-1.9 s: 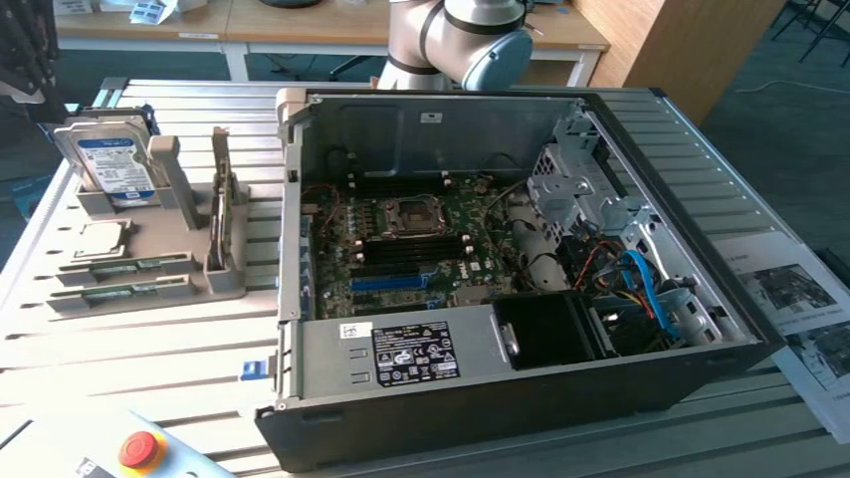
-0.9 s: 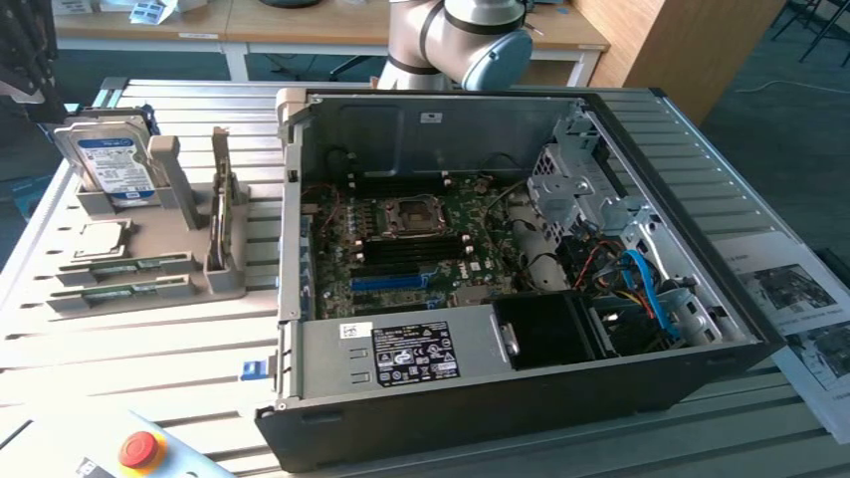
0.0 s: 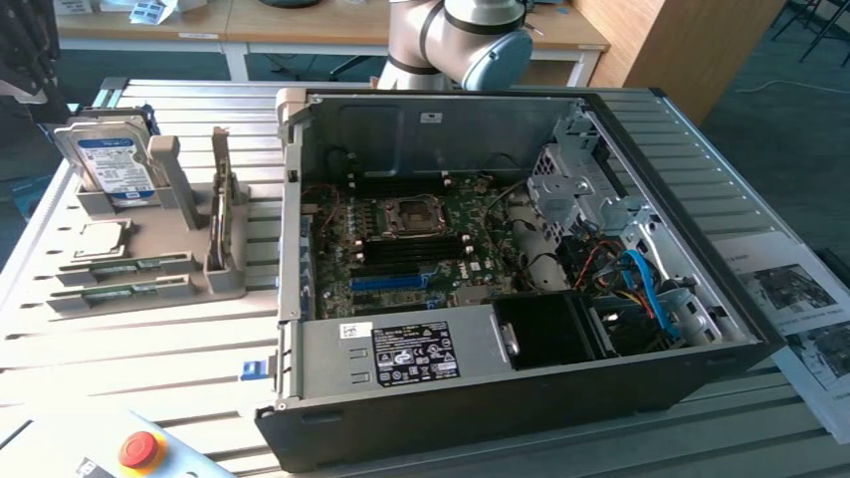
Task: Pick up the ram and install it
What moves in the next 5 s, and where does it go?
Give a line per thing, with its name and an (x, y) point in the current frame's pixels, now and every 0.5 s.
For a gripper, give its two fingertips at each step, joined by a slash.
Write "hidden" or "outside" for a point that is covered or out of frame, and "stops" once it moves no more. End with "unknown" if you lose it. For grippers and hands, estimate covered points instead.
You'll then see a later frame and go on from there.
gripper: (58, 123)/(58, 123) (58, 123)/(58, 123) (66, 136)/(66, 137) (69, 141)/(69, 141) (69, 141)/(69, 142) (71, 141)/(71, 142) (71, 142)/(71, 143) (74, 147)/(74, 147) (77, 151)/(77, 152) (80, 155)/(80, 156) (83, 160)/(83, 161)

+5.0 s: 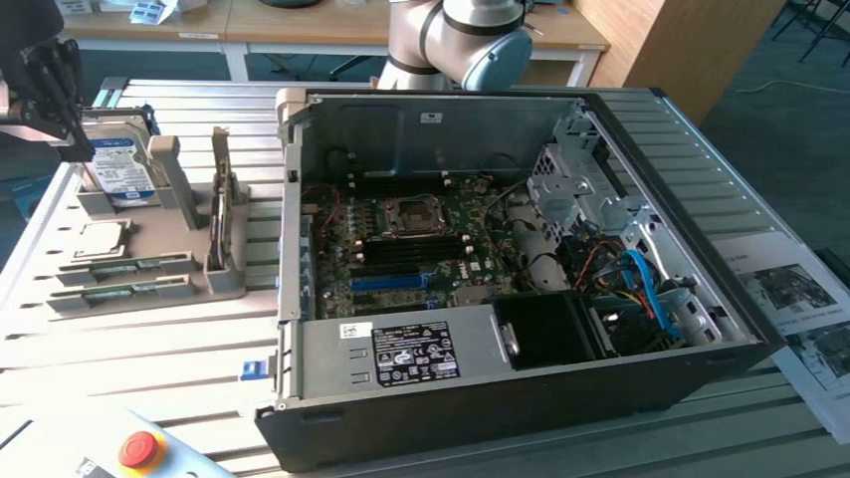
gripper: (83, 160)/(83, 161) (85, 165)/(85, 165) (86, 166)/(86, 166) (86, 166)/(86, 166) (86, 166)/(86, 166) (87, 164)/(85, 168) (88, 161)/(84, 171) (88, 161)/(84, 171) (89, 159)/(82, 173) (91, 162)/(85, 176) (94, 168)/(88, 182)

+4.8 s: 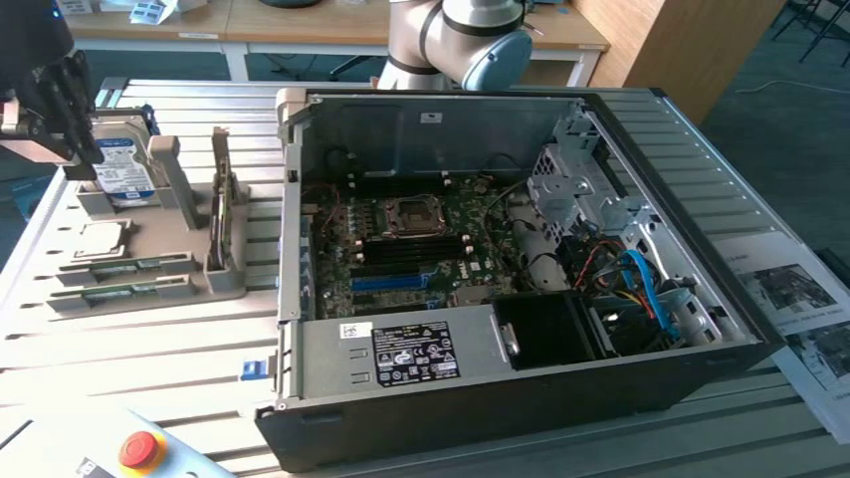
gripper: (93, 166)/(87, 180) (97, 172)/(91, 186) (101, 178)/(95, 193) (104, 183)/(98, 197) stops

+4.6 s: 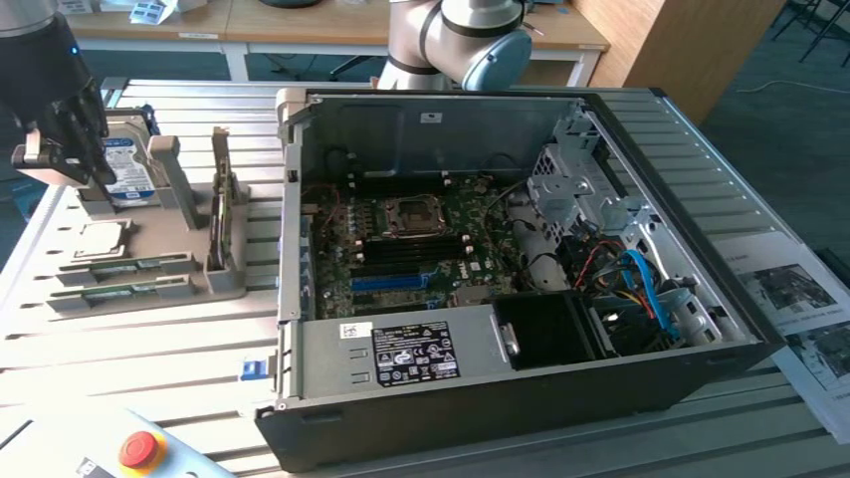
gripper: (105, 185)/(99, 199) (105, 185)/(99, 199) (105, 185)/(99, 199) (105, 185)/(99, 199) (105, 185)/(100, 200) (108, 190)/(102, 204) (110, 194)/(105, 208) (113, 199)/(107, 213) (116, 205)/(111, 219) (119, 210)/(114, 224) (121, 215)/(116, 229)

